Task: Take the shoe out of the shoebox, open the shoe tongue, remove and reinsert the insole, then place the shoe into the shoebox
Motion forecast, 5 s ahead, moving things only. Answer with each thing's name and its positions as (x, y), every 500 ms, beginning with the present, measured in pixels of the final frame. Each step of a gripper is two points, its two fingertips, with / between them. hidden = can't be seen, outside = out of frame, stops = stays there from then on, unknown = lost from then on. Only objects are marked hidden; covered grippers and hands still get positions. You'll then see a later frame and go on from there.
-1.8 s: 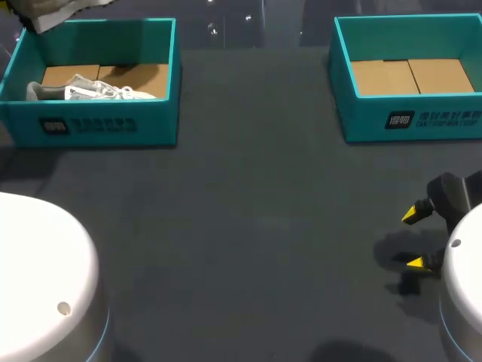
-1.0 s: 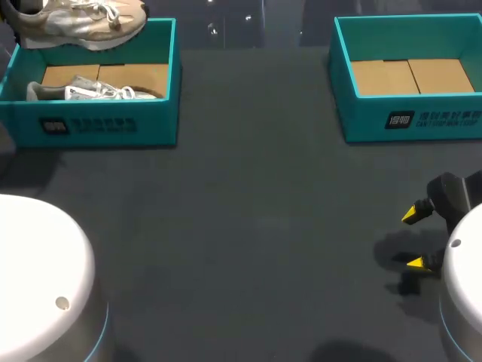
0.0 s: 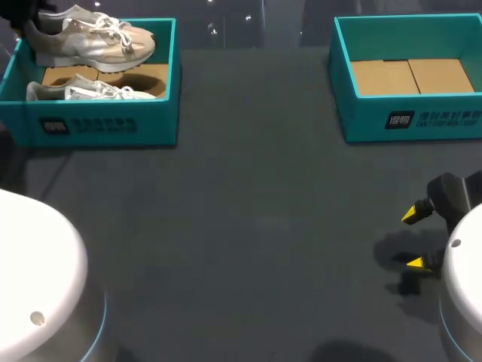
beige sneaker: (90, 42) (98, 48) (104, 49) (108, 54) (108, 58) (108, 63) stops
robot's left gripper: (29, 38)/(22, 37) (38, 45)/(32, 44) (46, 47)/(40, 46) (52, 52)/(45, 51) (53, 57)/(47, 56) (53, 61)/(47, 60) (54, 64)/(48, 63) (59, 66)/(51, 65) (70, 59)/(47, 56) (74, 43)/(39, 41) (59, 38)/(22, 36)

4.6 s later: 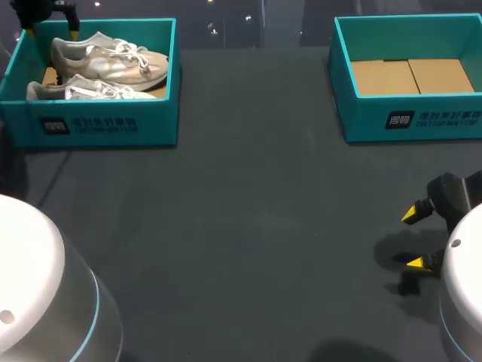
white sneaker with black logo: (92, 102) (92, 102) (92, 102) (92, 102) (92, 102) (92, 102) (92, 102) (92, 102) (94, 101) (95, 97) (91, 92)
robot's left gripper: (72, 39)/(37, 37) (53, 40)/(15, 39) (40, 56)/(1, 56) (40, 62)/(1, 63) (44, 81)/(5, 82) (46, 93)/(12, 93) (48, 103)/(21, 102) (50, 108)/(22, 107) (41, 111)/(28, 111) (37, 111)/(32, 111) (33, 109)/(27, 109)

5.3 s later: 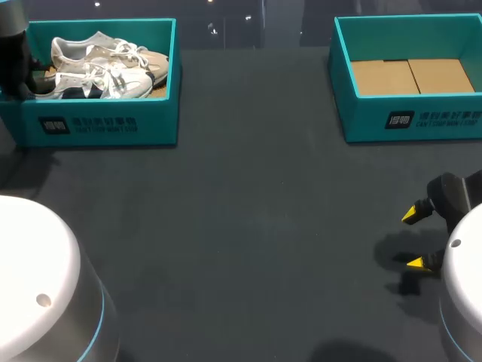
white sneaker with black logo: (87, 87) (78, 71) (70, 48) (74, 38) (99, 48) (140, 78) (183, 119) (222, 160) (249, 200) (265, 215) (274, 225)
robot's left gripper: (28, 103)/(22, 103) (15, 85)/(10, 85) (1, 56)/outside outside (22, 51)/(15, 50) (60, 83)/(53, 82) (108, 125)/(101, 125) (140, 158)/(133, 157) (168, 192)/(162, 191) (190, 207)/(184, 207) (202, 219)/(196, 219)

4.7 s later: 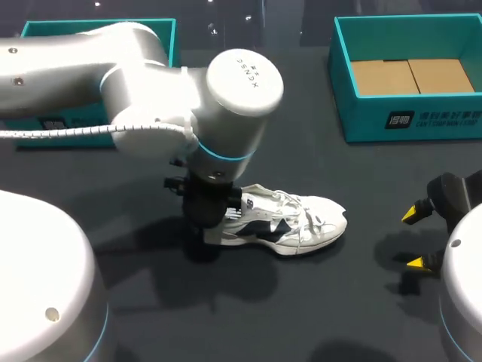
robot's left gripper: (196, 213)/(190, 212) (203, 219)/(197, 219) (210, 220)/(194, 219) (225, 203)/(181, 203) (190, 190)/(144, 201) (177, 184)/(134, 205) (168, 162)/(132, 193) (158, 174)/(135, 211) (150, 185)/(142, 224) (146, 196)/(139, 233) (144, 197)/(137, 232)

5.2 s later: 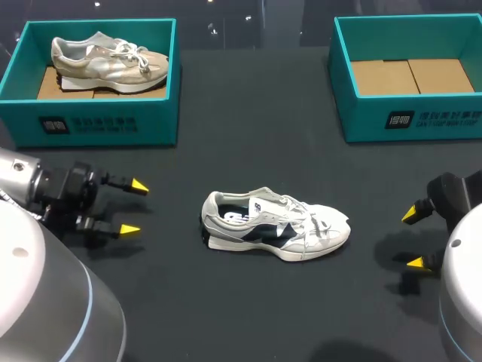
robot's left gripper: (146, 197)/(138, 231) (159, 197)/(152, 231) (174, 196)/(167, 229) (188, 198)/(181, 231) (200, 203)/(193, 236) (211, 205)/(204, 238) (220, 206)/(214, 239) (229, 209)/(223, 242) (237, 210)/(232, 242) (239, 210)/(235, 240) (240, 212)/(237, 243)

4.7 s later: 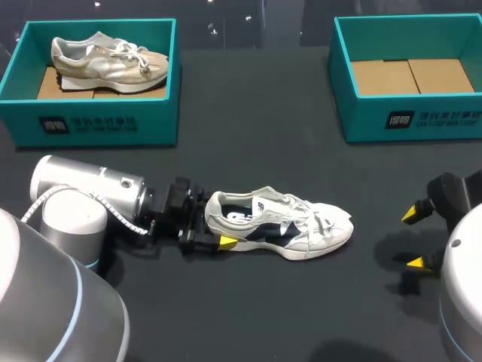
robot's right gripper: (410, 268)/(405, 228) (410, 268)/(405, 228) (410, 267)/(406, 227) (376, 233)/(386, 198) (323, 222)/(352, 193) (294, 218)/(321, 185) (282, 215)/(320, 191) (247, 201)/(290, 185) (237, 207)/(280, 192) (241, 212)/(283, 198) (243, 213)/(283, 200)

